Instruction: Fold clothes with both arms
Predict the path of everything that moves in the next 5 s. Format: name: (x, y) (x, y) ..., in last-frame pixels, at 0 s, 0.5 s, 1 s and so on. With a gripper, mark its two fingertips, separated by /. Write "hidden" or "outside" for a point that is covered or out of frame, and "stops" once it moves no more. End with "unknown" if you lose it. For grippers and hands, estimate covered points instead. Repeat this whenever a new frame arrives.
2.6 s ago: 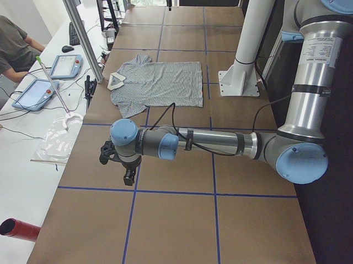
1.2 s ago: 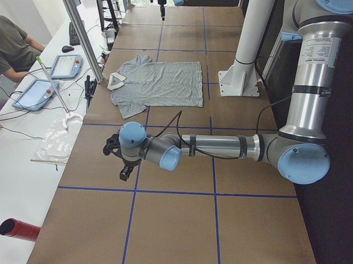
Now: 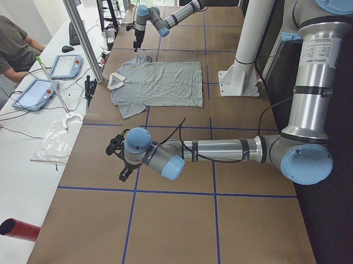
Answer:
robot's left gripper: (126, 176)/(138, 160) (126, 176)/(137, 160) (126, 175)/(138, 160) (126, 175)/(138, 159) (126, 173)/(138, 157) (127, 172)/(139, 156) (128, 172)/(139, 156) (126, 151)/(135, 136) (126, 124)/(130, 111) (124, 117)/(127, 108) (123, 118)/(125, 112)
robot's right gripper: (136, 53)/(140, 49) (138, 56)/(141, 53) (139, 57)/(141, 55) (139, 56)/(139, 56) (139, 60)/(139, 60) (137, 70)/(137, 70) (135, 73)/(135, 73) (133, 73)/(135, 71) (140, 63)/(143, 59) (153, 50)/(155, 48) (155, 49)/(157, 47)

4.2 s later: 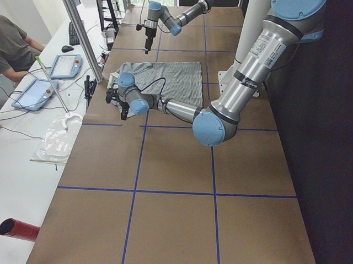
robot's left gripper: (125, 119)/(129, 108) (124, 117)/(127, 110) (123, 119)/(125, 113) (123, 120)/(125, 116) (124, 115)/(124, 115) (128, 97)/(128, 97) (132, 87)/(132, 87) (130, 87)/(130, 85) (146, 82)/(147, 74) (152, 82)/(153, 73) (152, 82)/(153, 73)
robot's right gripper: (147, 55)/(150, 52) (154, 49)/(156, 47) (155, 50)/(157, 47) (155, 50)/(157, 48) (155, 50)/(157, 48) (155, 50)/(157, 48) (155, 50)/(157, 48) (156, 51)/(158, 49) (170, 59)/(174, 56) (191, 61)/(197, 57) (194, 64)/(199, 60)

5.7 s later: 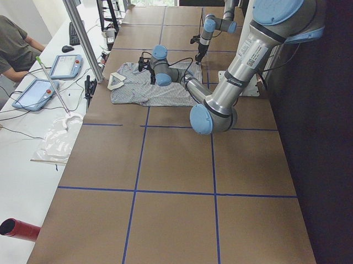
striped polo shirt: (157, 84) (157, 84) (157, 84) (157, 84) (157, 84) (157, 84) (157, 84) (158, 84) (162, 82) stops
robot's left gripper: (152, 83)/(153, 74) (154, 83)/(155, 74) (179, 94)/(178, 85) (197, 107)/(195, 99) (202, 110)/(200, 102) (203, 109)/(202, 104) (203, 109)/(202, 105) (203, 104)/(202, 103) (203, 99)/(203, 99) (218, 87)/(218, 86) (205, 83)/(205, 82)
robot's right gripper: (197, 65)/(200, 63) (199, 63)/(199, 63) (199, 62)/(199, 62) (199, 62)/(199, 61) (199, 62)/(199, 62) (199, 62)/(199, 61) (199, 62)/(200, 62) (199, 62)/(199, 62) (200, 61)/(200, 61) (208, 53)/(208, 53) (197, 49)/(197, 49)

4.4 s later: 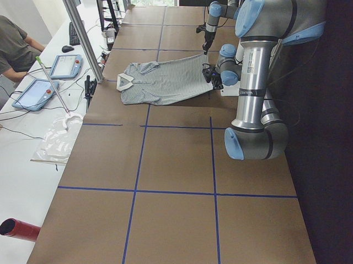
striped polo shirt: (164, 81) (163, 82) (161, 83) (153, 84) stops
robot's left gripper: (214, 89)/(214, 89) (213, 83)/(213, 83) (174, 88)/(174, 88) (143, 98)/(143, 98) (136, 103)/(136, 103) (135, 106)/(135, 105) (134, 103)/(133, 97) (135, 96)/(135, 89) stops
robot's right gripper: (205, 56)/(205, 55) (202, 49)/(203, 49) (175, 52)/(176, 52) (150, 57)/(150, 57) (141, 62)/(142, 62) (139, 64)/(141, 63) (137, 62)/(141, 60) (140, 57)/(146, 55) (150, 57)/(157, 54) (168, 63)/(173, 61) (169, 65)/(174, 62)

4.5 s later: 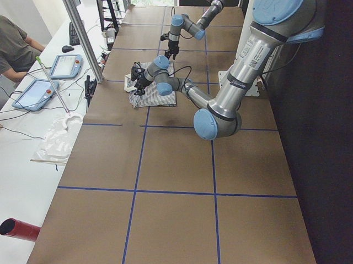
striped polo shirt: (152, 84) (153, 84) (153, 83) (159, 82) (175, 77) (189, 73) stops
robot's left gripper: (136, 95)/(136, 88) (136, 96)/(136, 89) (136, 97)/(136, 90) (136, 97)/(136, 89) (140, 92)/(140, 85) (163, 84)/(162, 76) (180, 83)/(178, 75) (195, 92)/(192, 84) (193, 95)/(190, 88) (189, 97)/(187, 91) (189, 100)/(187, 94)
robot's right gripper: (168, 64)/(174, 61) (169, 65)/(174, 62) (171, 62)/(171, 62) (181, 57)/(181, 57) (207, 53)/(207, 53) (222, 56)/(223, 54) (205, 49)/(211, 46) (182, 46)/(189, 45) stops

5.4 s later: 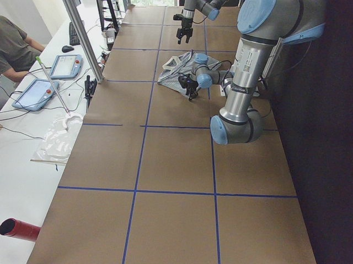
striped polo shirt: (189, 73) (189, 73) (180, 78) (168, 84) (161, 89) stops
robot's left gripper: (190, 100)/(187, 95) (189, 97)/(189, 96) (178, 96)/(178, 96) (140, 95)/(140, 95) (123, 97)/(123, 93) (136, 93)/(136, 84) (142, 91)/(142, 82) stops
robot's right gripper: (180, 45)/(187, 44) (180, 46)/(187, 45) (179, 46)/(186, 45) (179, 46)/(186, 45) (177, 49)/(184, 48) (182, 65)/(186, 61) (189, 77)/(189, 70) (188, 82)/(185, 74) (188, 80)/(185, 72) (191, 71)/(187, 62) (192, 70)/(188, 62)

